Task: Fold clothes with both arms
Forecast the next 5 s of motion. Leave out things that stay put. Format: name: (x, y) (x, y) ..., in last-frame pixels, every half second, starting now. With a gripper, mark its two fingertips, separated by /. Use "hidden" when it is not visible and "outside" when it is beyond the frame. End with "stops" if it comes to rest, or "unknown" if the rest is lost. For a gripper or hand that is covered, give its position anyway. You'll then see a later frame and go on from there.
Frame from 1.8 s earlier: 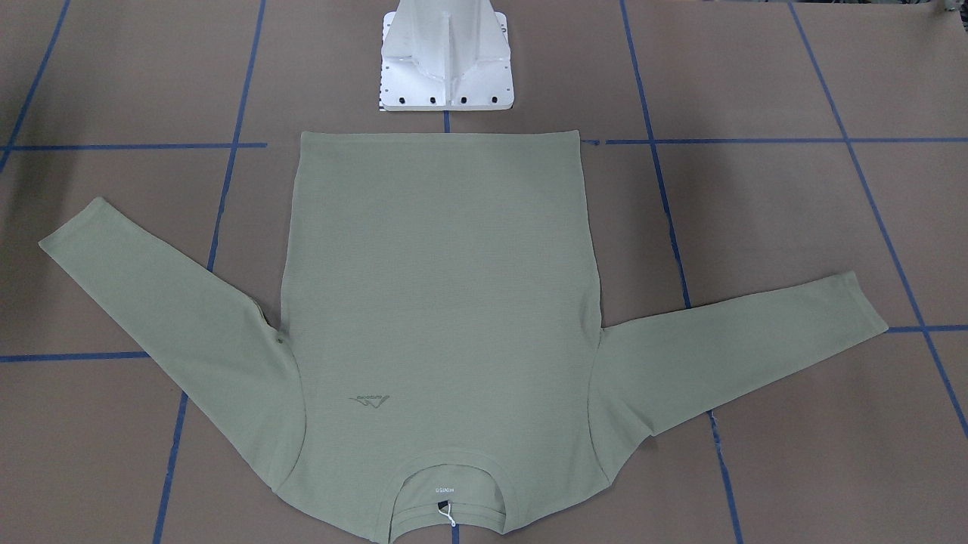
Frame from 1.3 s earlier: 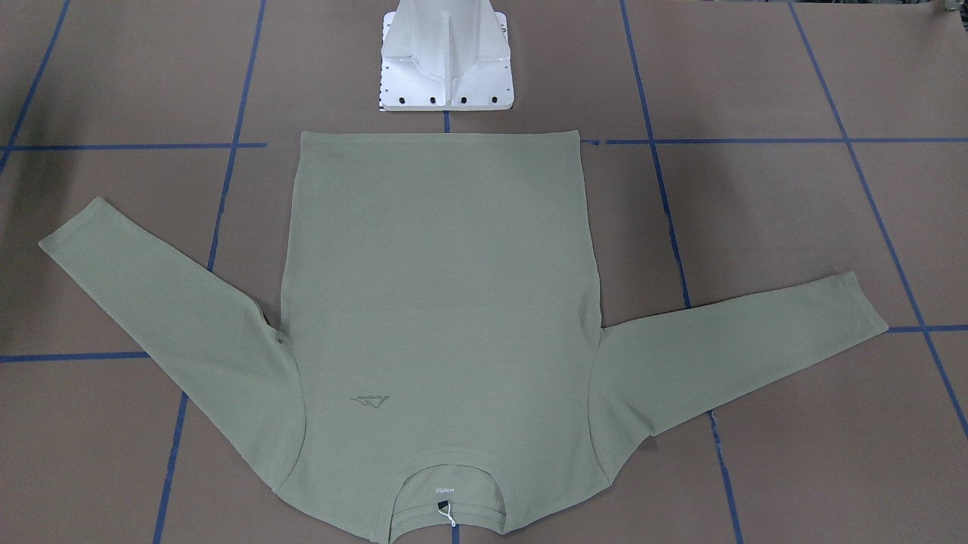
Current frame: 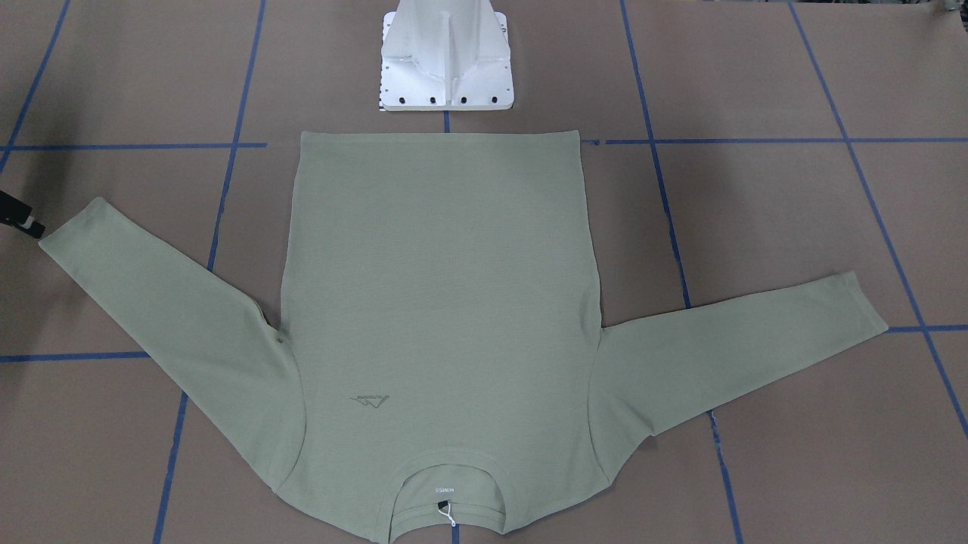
robot's right gripper: (41, 234)/outside (57, 237)/(19, 235) (60, 250)/(25, 247) (60, 251)/(29, 247) (60, 249)/(31, 246) (60, 248)/(33, 245) (49, 247)/(48, 246) (50, 245)/(46, 245) (58, 247)/(27, 243) (59, 248)/(32, 244) (54, 247)/(43, 245)

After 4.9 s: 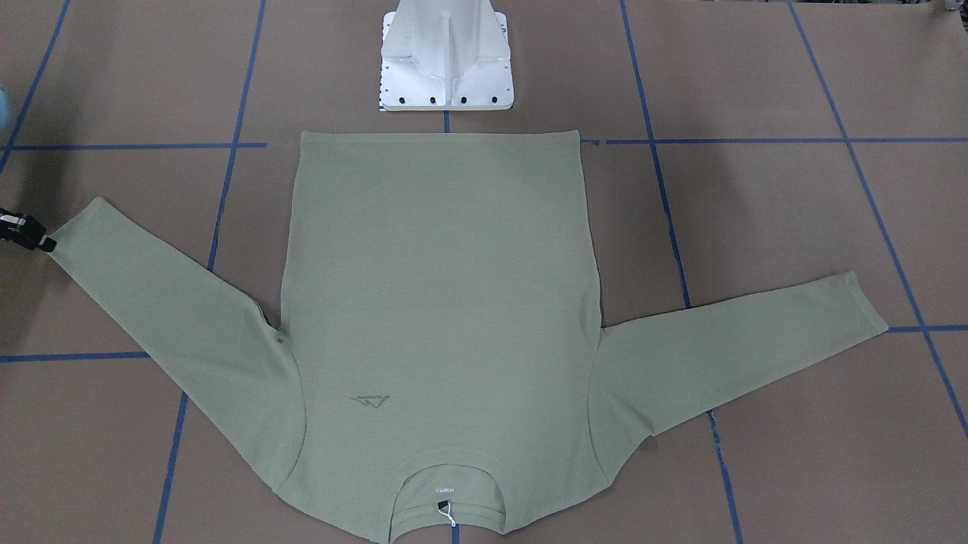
sage green long-sleeve shirt: (443, 335) (443, 335) (444, 335) (450, 337) (460, 340) (469, 342) (477, 342) stops
robot's left gripper: outside outside outside outside outside outside outside outside outside outside/(944, 236) (946, 282)/(893, 268)
robot's right gripper: (55, 248)/(39, 245) (51, 245)/(51, 245) (65, 235)/(64, 235) (119, 247)/(118, 247) (237, 279)/(237, 279) (401, 262)/(400, 262) (508, 255)/(507, 255) (554, 258)/(553, 258) (570, 262)/(567, 263) (600, 263)/(548, 264) (483, 298)/(427, 292)

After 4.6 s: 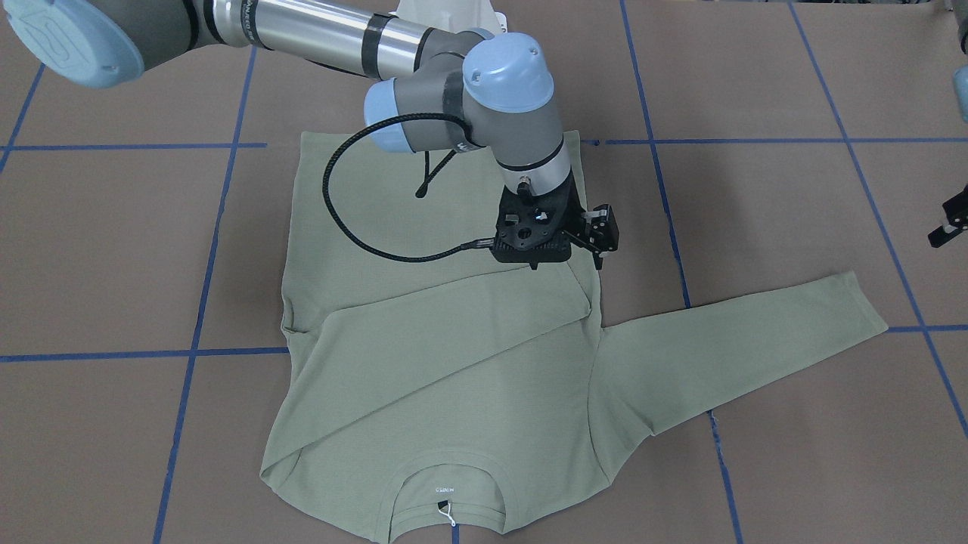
robot's left gripper: outside/(933, 243) (939, 285)/(887, 272) (909, 302)/(860, 293) (894, 323)/(851, 316) (892, 323)/(857, 318) (891, 322)/(859, 319) (896, 327)/(865, 324) (891, 327)/(865, 325) (884, 327)/(865, 325) (862, 324)/(861, 324) (806, 312)/(804, 311)
robot's right gripper: (597, 267)/(540, 267) (449, 302)/(395, 296) (262, 319)/(215, 309) (189, 317)/(142, 306) (185, 317)/(139, 306) (185, 317)/(139, 306) (184, 318)/(137, 307) (183, 318)/(136, 307) (182, 318)/(135, 307) (179, 318)/(132, 307) (139, 317)/(88, 307)

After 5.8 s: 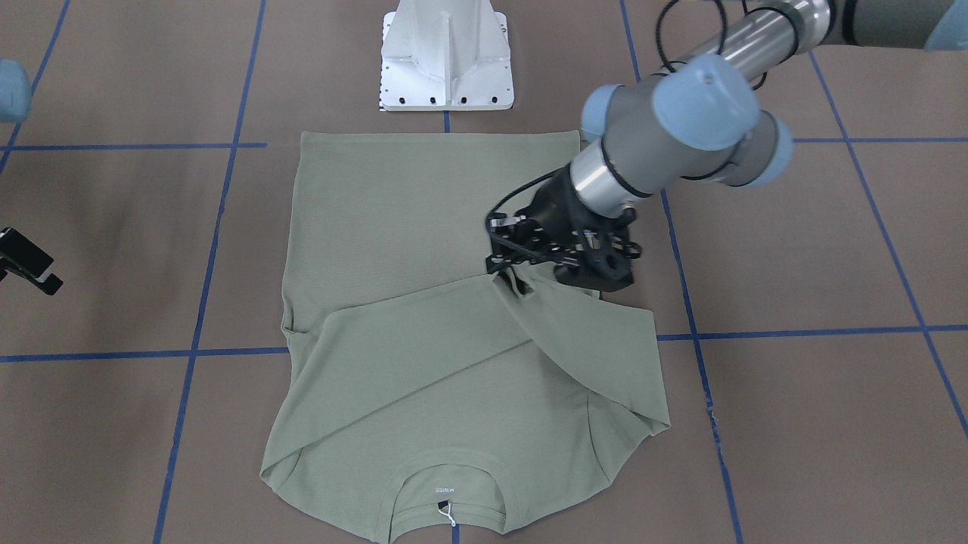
robot's left gripper: (491, 270)/(490, 270) (336, 269)/(335, 269) (285, 265)/(283, 265) (306, 254)/(272, 249) (428, 256)/(374, 244) (550, 266)/(498, 249) (587, 265)/(537, 248) stops
robot's right gripper: (57, 291)/(5, 282) (39, 284)/outside (34, 283)/outside (42, 279)/outside (152, 256)/(105, 246) (280, 200)/(239, 190) (323, 159)/(287, 145) (327, 154)/(295, 139) (326, 150)/(297, 135) (322, 148)/(299, 135) (317, 145)/(305, 139)

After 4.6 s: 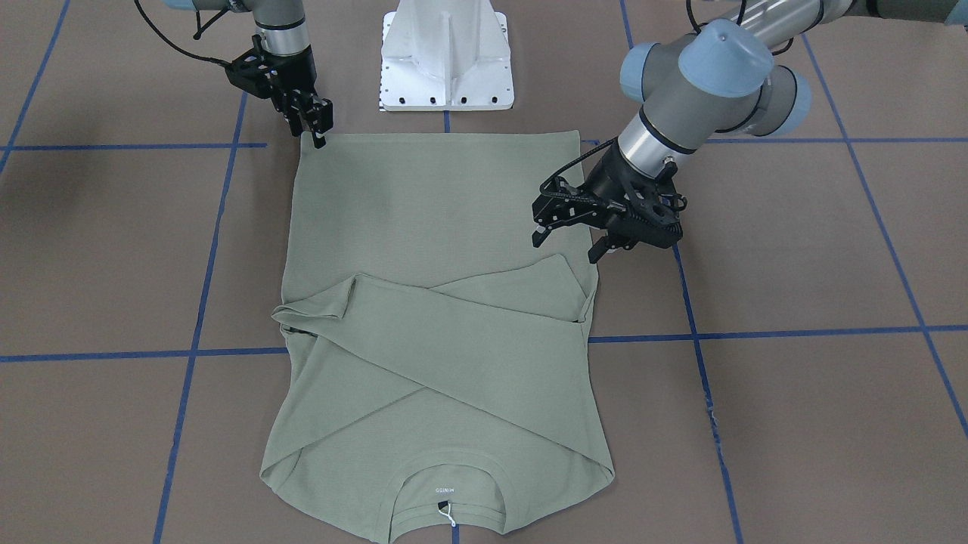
robot's left gripper: (587, 260)/(536, 244) (587, 260)/(536, 245) (584, 250)/(535, 240) (581, 172)/(541, 172) (583, 143)/(548, 150) (582, 136)/(550, 144) (581, 138)/(553, 145) (581, 138)/(557, 145) (571, 140)/(571, 140) (571, 131)/(570, 131) (563, 111)/(563, 111)
robot's right gripper: (322, 147)/(299, 135) (315, 145)/(306, 140) (313, 137)/(312, 136) (314, 131)/(313, 131) (313, 132)/(312, 131) (313, 132)/(312, 132) (312, 132)/(311, 132) (311, 132)/(310, 132) (311, 133)/(310, 132) (310, 133)/(309, 132) (297, 121)/(296, 120)

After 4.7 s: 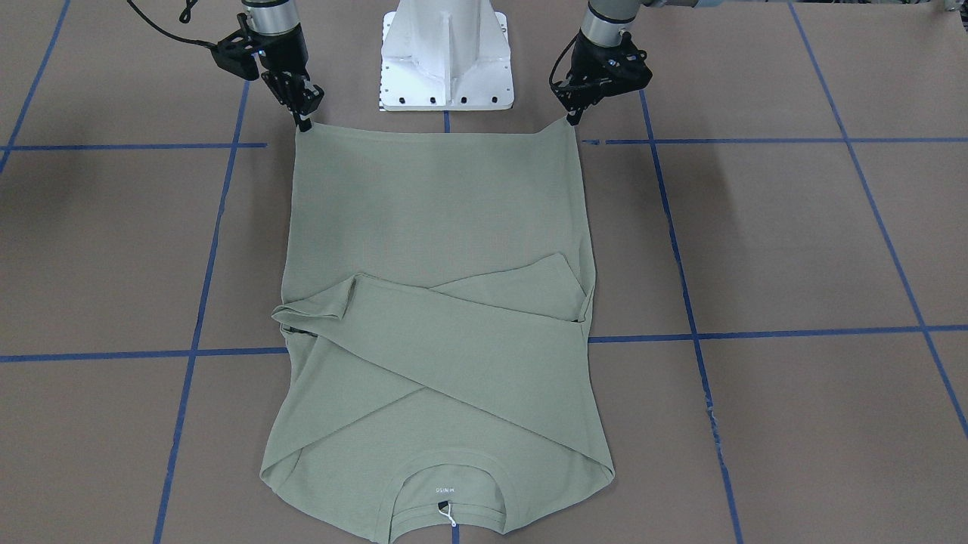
sage green long-sleeve shirt: (439, 337) (437, 327) (435, 316) (433, 306) (435, 333) (437, 363) (437, 373) stops
robot's left gripper: (570, 124)/(570, 124) (557, 97)/(556, 97) (550, 68)/(549, 68) (564, 104)/(564, 104) (587, 202)/(587, 202) (611, 311)/(610, 311) (632, 379)/(632, 380) (643, 396)/(642, 396) (642, 403)/(642, 403) (637, 409)/(637, 409) (651, 407)/(624, 412)
robot's right gripper: (307, 130)/(305, 130) (295, 108)/(293, 107) (288, 98)/(287, 97) (275, 137)/(274, 137) (263, 251)/(261, 250) (258, 365)/(256, 365) (268, 422)/(266, 421) (265, 430)/(263, 429) (258, 429)/(256, 428) stops

